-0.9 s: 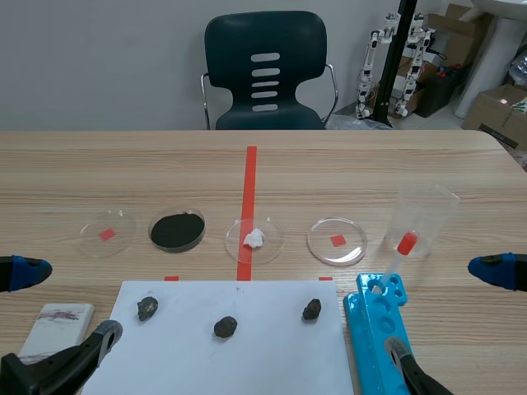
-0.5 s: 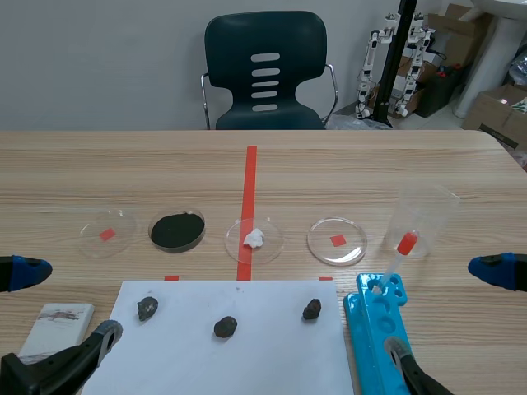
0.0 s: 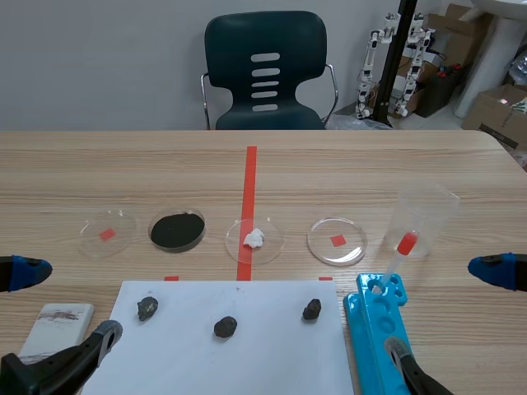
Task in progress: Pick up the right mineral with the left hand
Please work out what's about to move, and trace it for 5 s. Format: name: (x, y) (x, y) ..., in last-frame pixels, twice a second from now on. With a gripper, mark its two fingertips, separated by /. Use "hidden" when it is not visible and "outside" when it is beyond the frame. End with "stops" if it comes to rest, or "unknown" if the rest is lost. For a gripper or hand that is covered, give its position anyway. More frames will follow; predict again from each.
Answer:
robot's left gripper: (47, 275)/(108, 322) (48, 276)/(108, 322) (136, 251)/(196, 284) (230, 225)/(294, 254) (280, 264)/(334, 305) (298, 277)/(345, 321) (304, 270)/(347, 318) (301, 280)/(340, 327) (292, 284)/(326, 326) (301, 295)/(317, 316) (306, 302)/(312, 309)

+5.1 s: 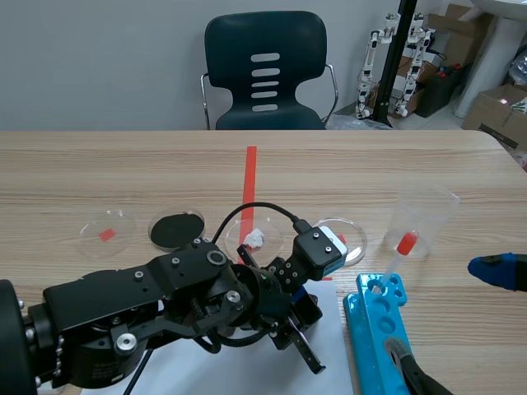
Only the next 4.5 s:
dark brown mineral: (310, 305) (255, 266) (160, 236) (123, 240) (114, 254) (114, 254) (114, 254) (114, 256) (114, 261) (114, 267)
robot's left gripper: (306, 303)/(311, 310) (278, 252)/(284, 260) (144, 253)/(153, 261) (117, 243)/(128, 253) (112, 253)/(123, 263) (112, 253)/(123, 264) (113, 254)/(123, 265) (113, 254)/(123, 265) (113, 254)/(123, 265) (112, 267)/(123, 278)

